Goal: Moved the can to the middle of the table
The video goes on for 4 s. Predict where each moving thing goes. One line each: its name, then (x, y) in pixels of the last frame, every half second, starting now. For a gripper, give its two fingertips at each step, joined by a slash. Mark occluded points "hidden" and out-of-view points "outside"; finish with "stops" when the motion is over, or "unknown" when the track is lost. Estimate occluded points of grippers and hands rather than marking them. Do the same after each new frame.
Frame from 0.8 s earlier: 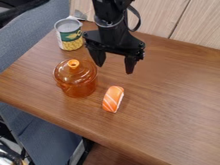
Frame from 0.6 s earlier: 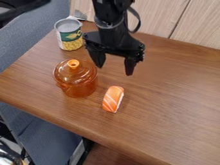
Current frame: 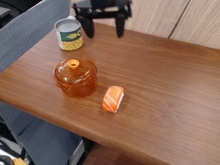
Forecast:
green and yellow corn can: (69, 34) (69, 34) (69, 34) (69, 34) (71, 36) (82, 38) (101, 43) (116, 49) (124, 54)
black robot gripper: (91, 38)/(120, 38) (61, 17)/(87, 10) (43, 13)/(63, 4) (42, 25)/(59, 16) (52, 34)/(66, 24) (66, 41)/(79, 31) (84, 47)/(98, 36) (99, 51)/(115, 38) (107, 53)/(123, 40)

